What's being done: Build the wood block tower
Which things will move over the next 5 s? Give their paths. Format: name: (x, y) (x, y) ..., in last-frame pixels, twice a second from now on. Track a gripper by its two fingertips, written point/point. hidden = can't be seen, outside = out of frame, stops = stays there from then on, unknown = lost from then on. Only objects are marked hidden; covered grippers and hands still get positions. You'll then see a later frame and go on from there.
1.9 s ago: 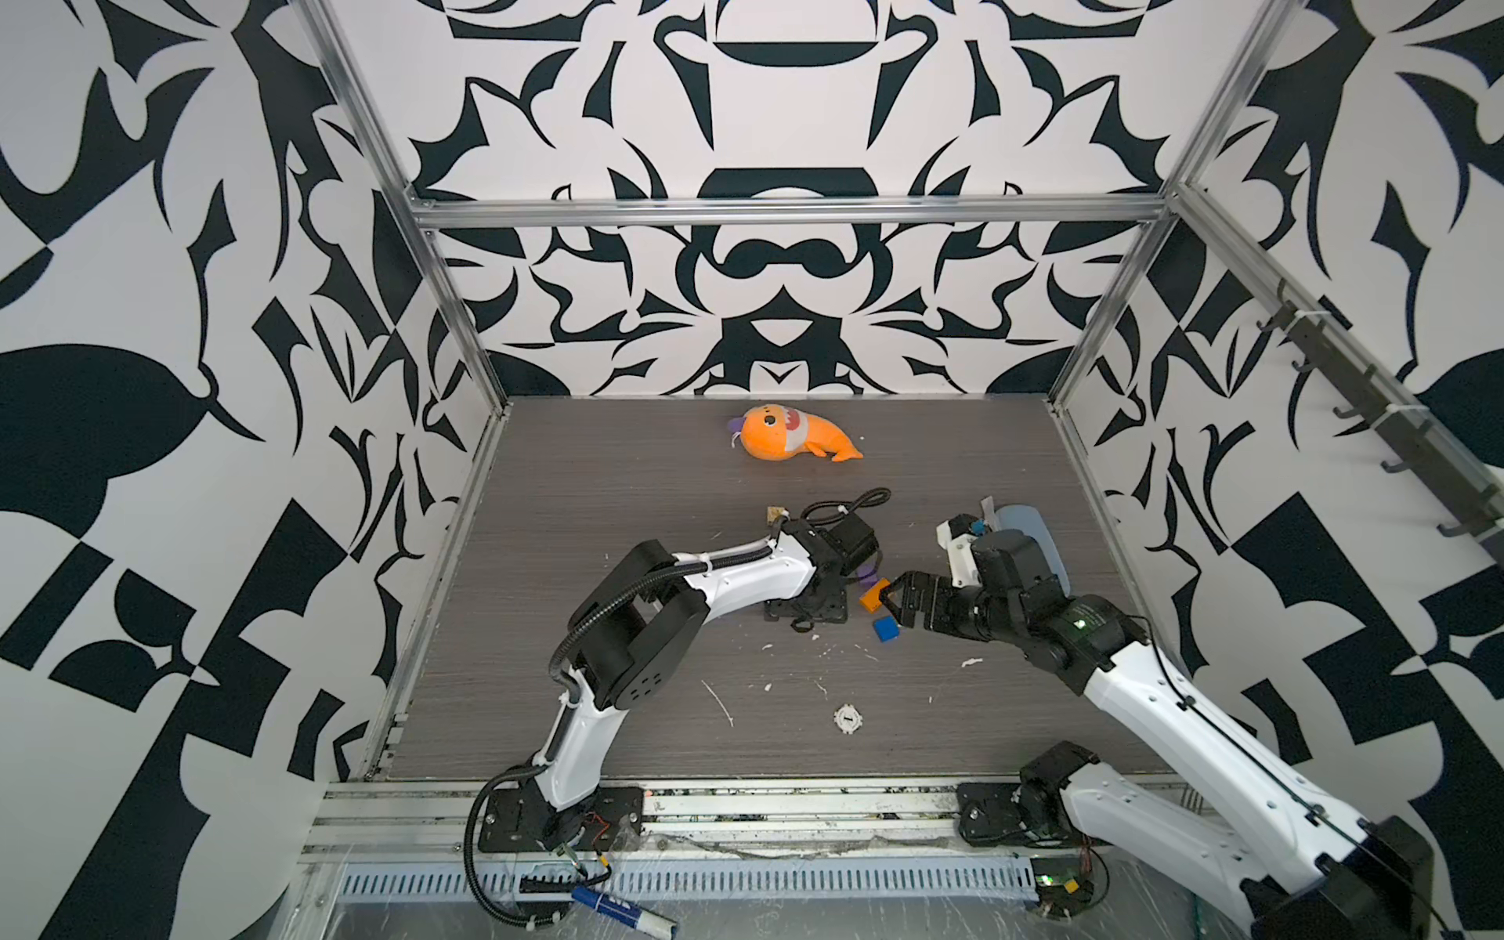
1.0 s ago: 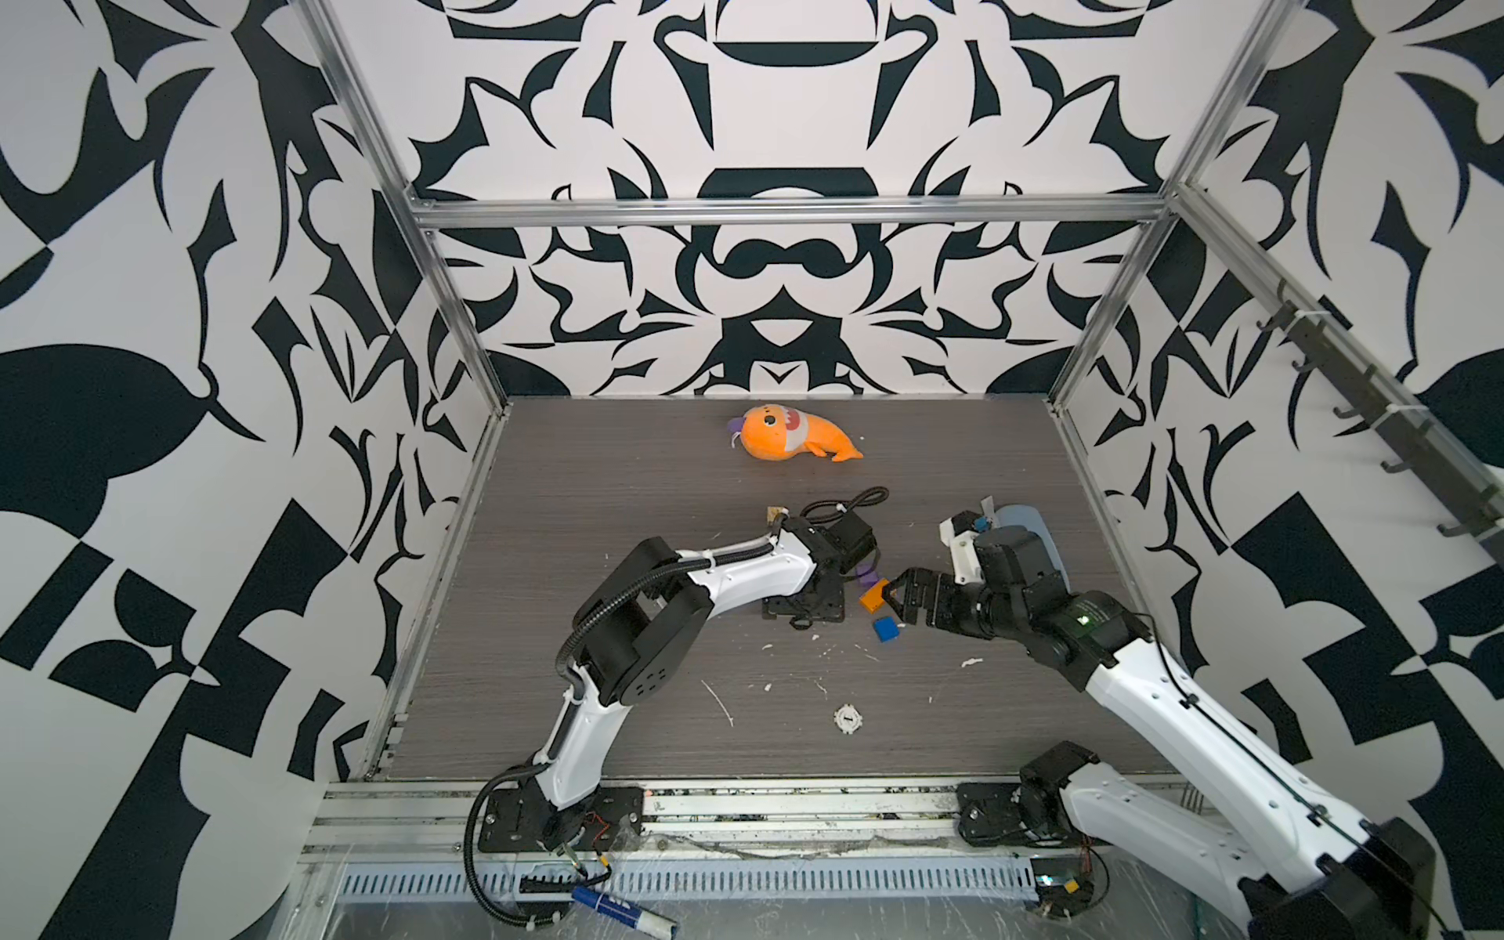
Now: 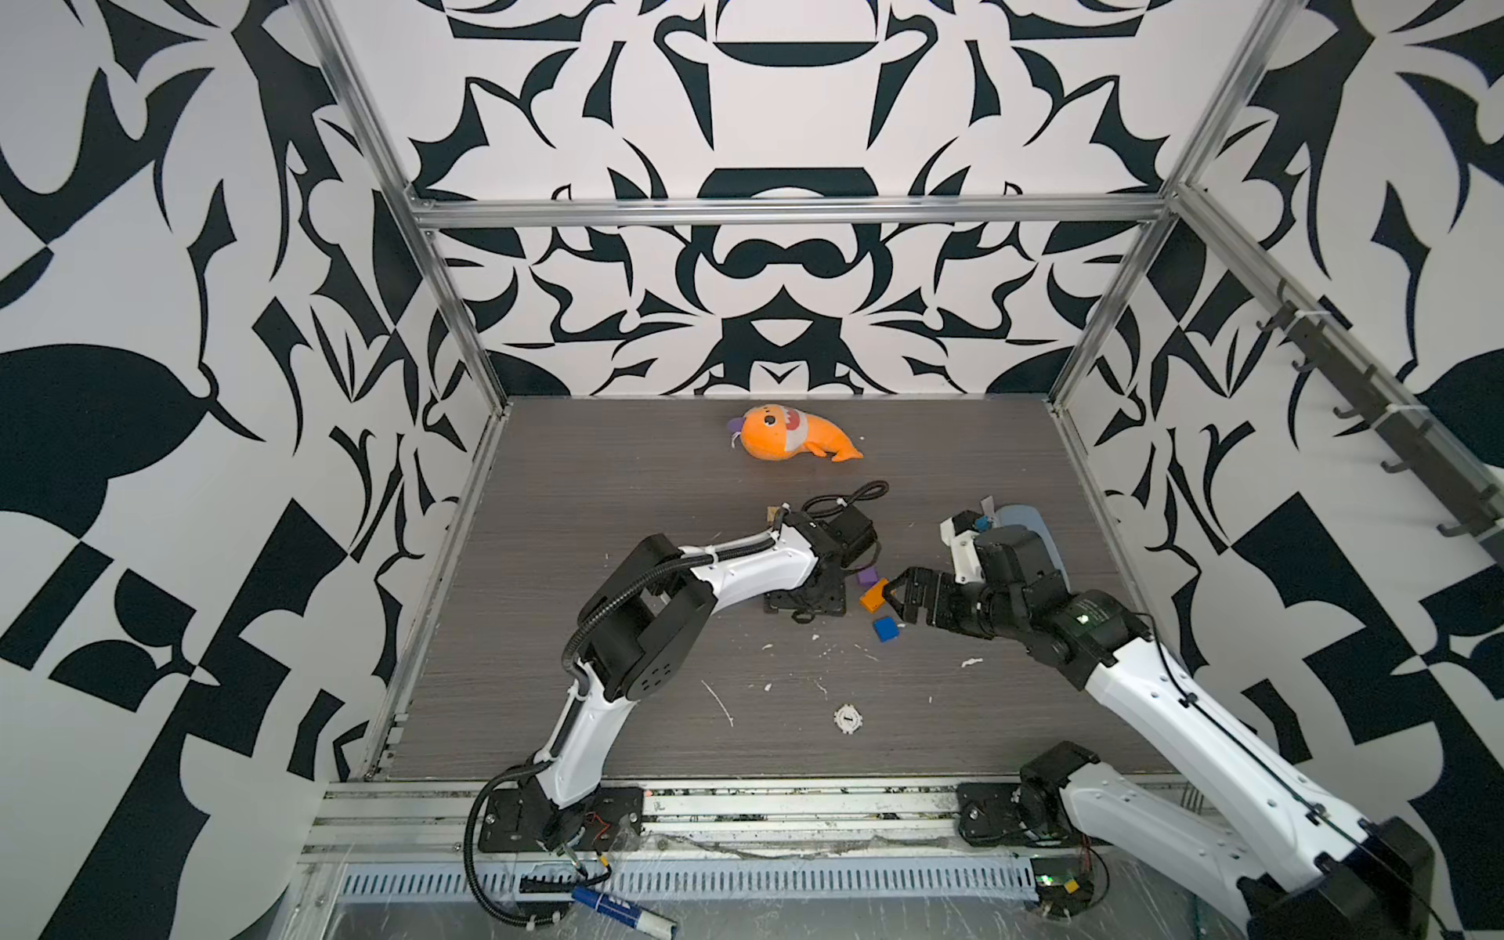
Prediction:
robot's left gripper: (780, 602)/(825, 603) (780, 602)/(825, 603) (780, 601)/(825, 603) (780, 600)/(824, 602) (779, 599)/(824, 600) (778, 599)/(825, 601) (773, 599)/(830, 600) (771, 598)/(830, 600) (772, 588)/(832, 589) (742, 583)/(804, 580) (687, 592)/(748, 576)

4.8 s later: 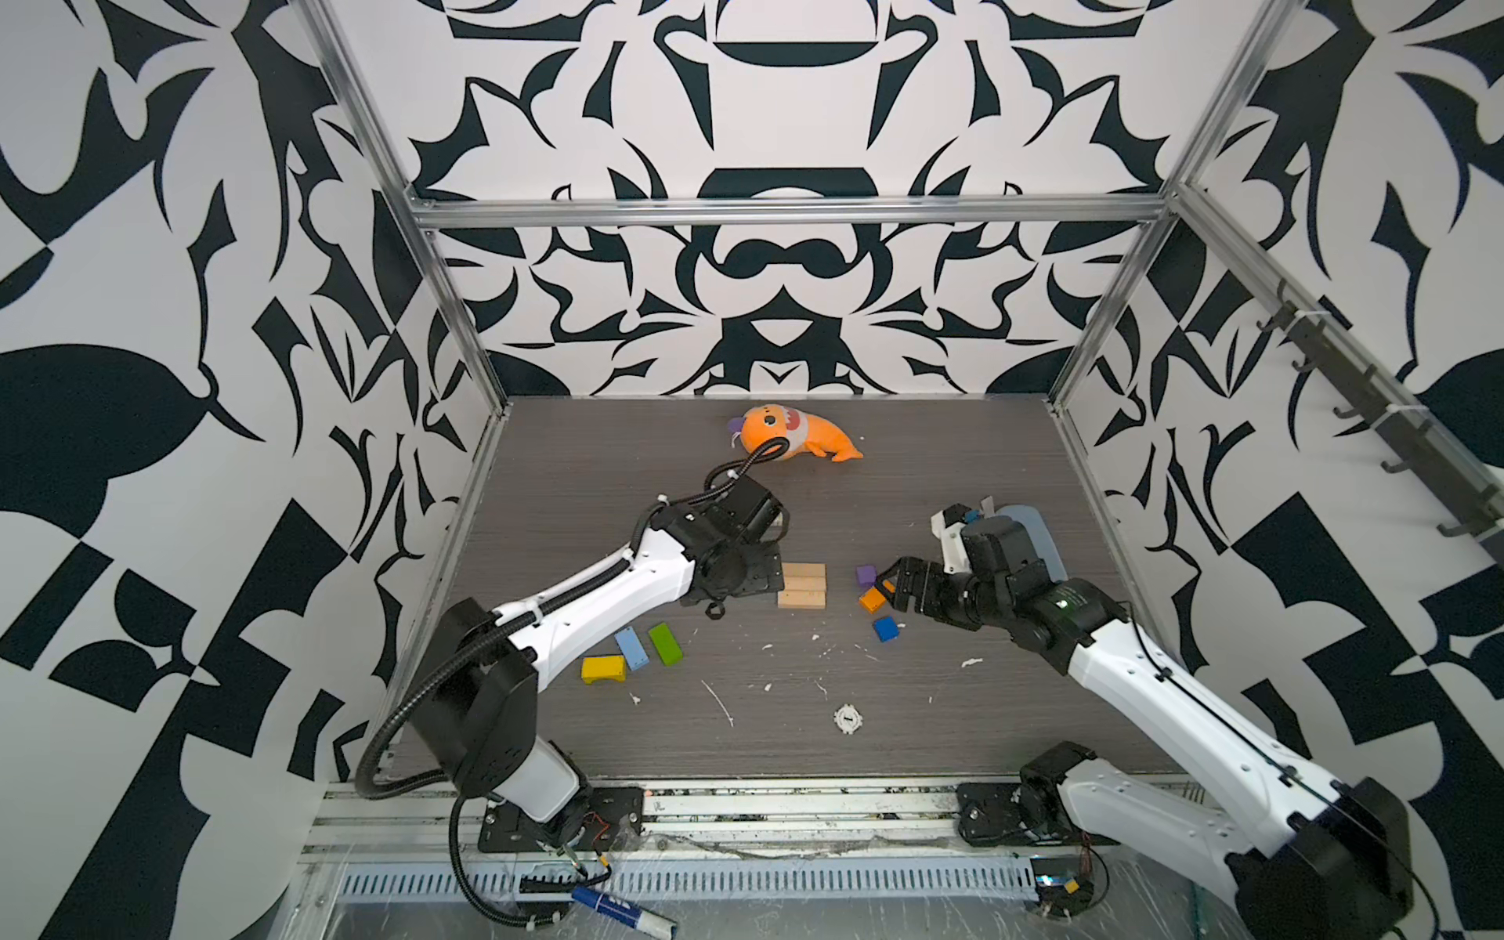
green block: (665, 644) (665, 644) (665, 644) (665, 644) (665, 644) (665, 644) (665, 645) (665, 646) (698, 620) (747, 597) (775, 585)
robot's left gripper: (708, 586)/(770, 575) (659, 611)/(719, 588) (657, 640)/(709, 612) (656, 649)/(698, 626) (654, 648)/(692, 629) (656, 649)/(689, 632) (656, 649)/(684, 635) (657, 651)/(676, 643) (691, 622)/(710, 617) (741, 598)/(760, 593) (772, 575)/(790, 572)

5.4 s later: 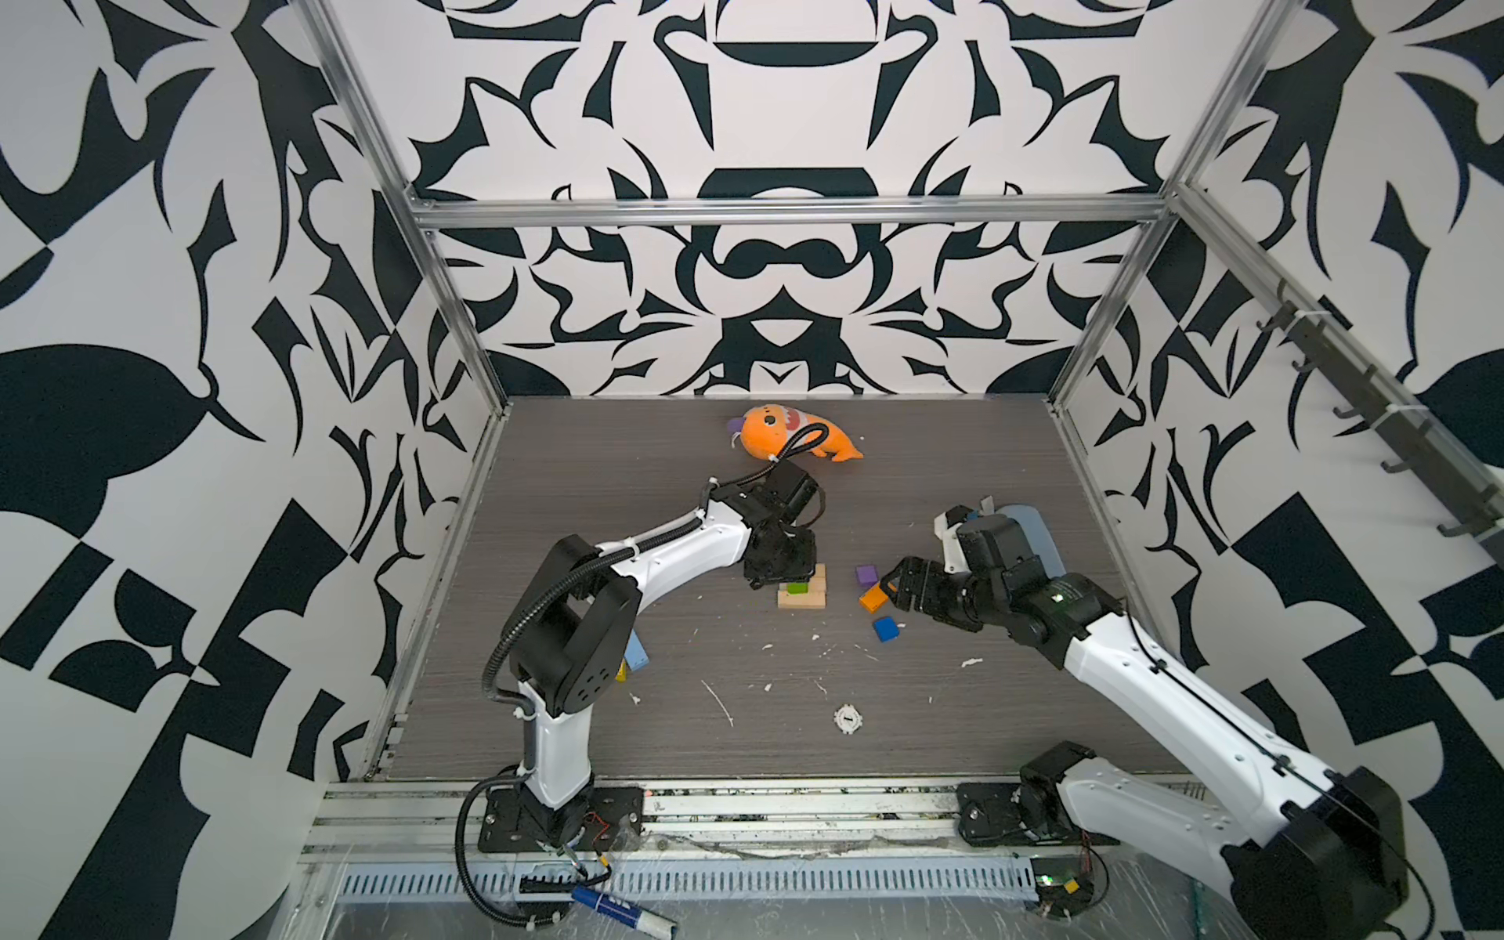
robot's left gripper: (791, 575)/(809, 574) (791, 580)/(809, 579) (791, 576)/(810, 575) (789, 579)/(807, 578) (788, 580)/(806, 579) (787, 580)/(806, 579) (785, 581)/(809, 579) (781, 581)/(812, 578) (782, 564)/(816, 561) (766, 559)/(803, 557) (740, 574)/(779, 571)

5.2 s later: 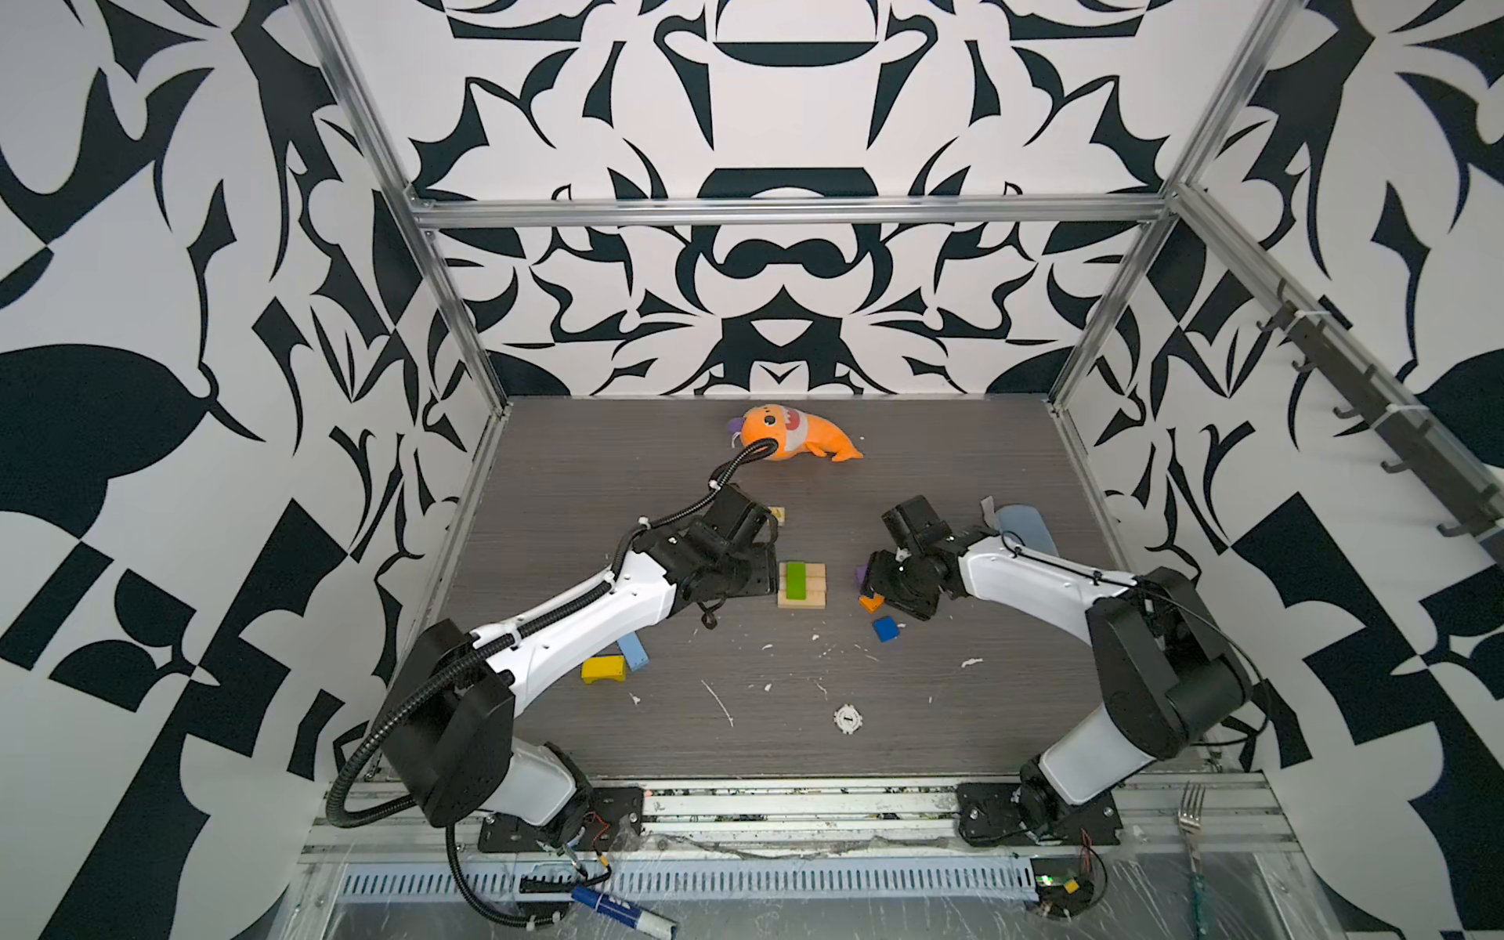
orange block: (879, 595) (879, 598) hidden (893, 604) (893, 604) (893, 604) (891, 602) (879, 591) (867, 580) (841, 576) (821, 579)
robot's right gripper: (862, 589)/(896, 604) (862, 592)/(891, 602) (876, 599)/(898, 604) (878, 600)/(906, 605) (879, 604)/(903, 608) (878, 598)/(901, 602) (880, 601)/(899, 604) (880, 597)/(896, 600) (859, 579)/(873, 582) (835, 579)/(849, 582) (814, 577)/(827, 580)

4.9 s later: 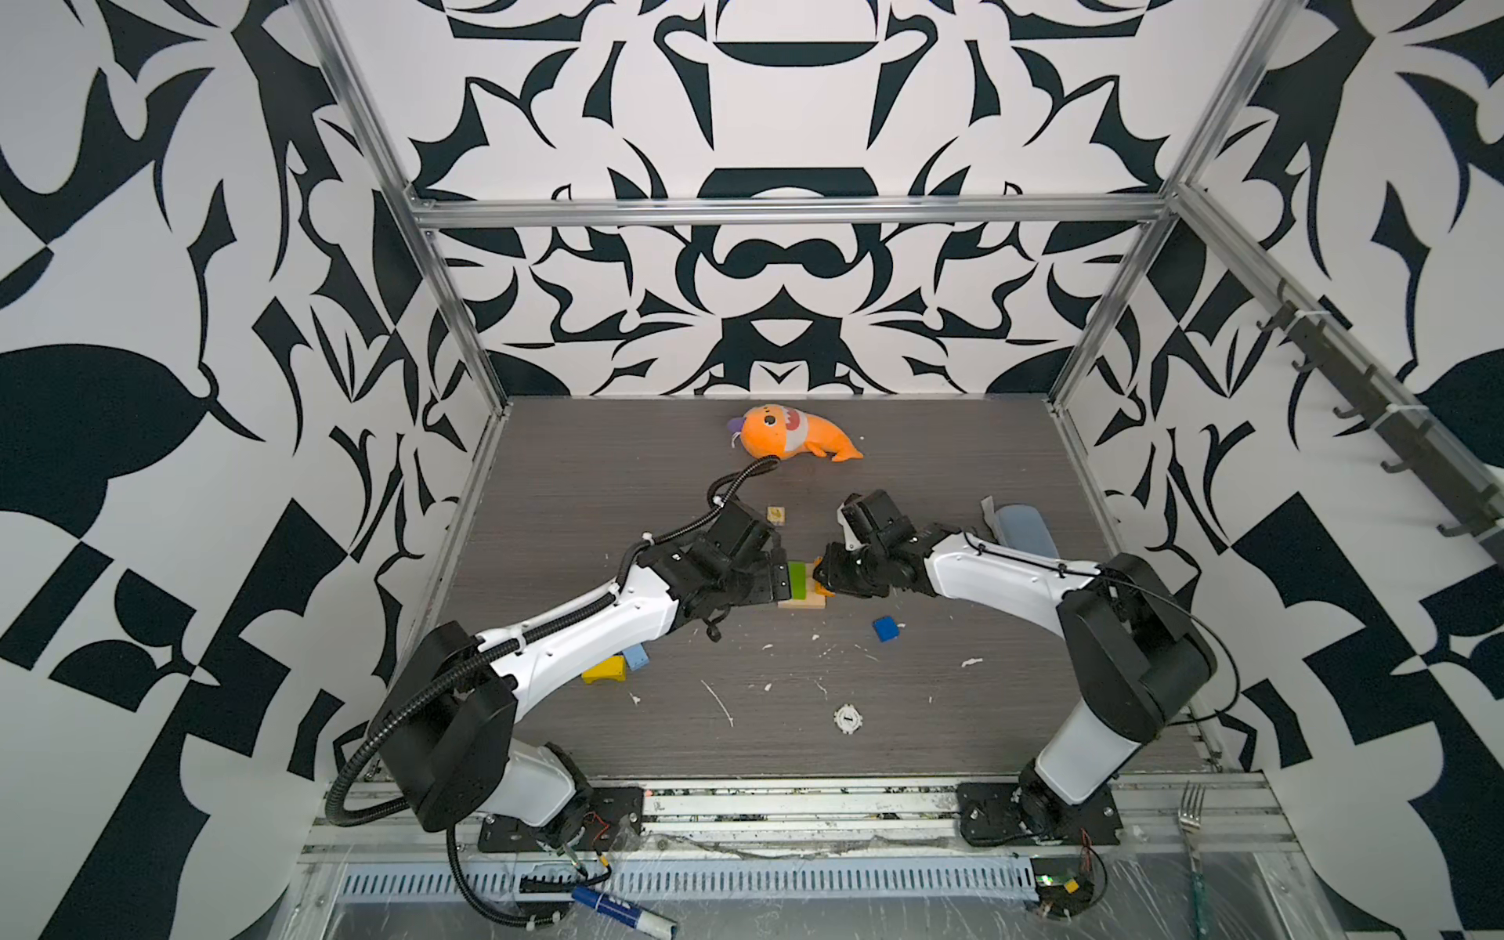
robot's right gripper: (817, 577)/(831, 580) (809, 581)/(822, 583) (807, 580)/(821, 583) (807, 580)/(821, 583) (807, 580)/(822, 583) (805, 580)/(822, 584) (805, 581)/(823, 584) (804, 581)/(823, 585) (806, 563)/(834, 568) (826, 574)/(867, 583) (834, 589)/(870, 599)

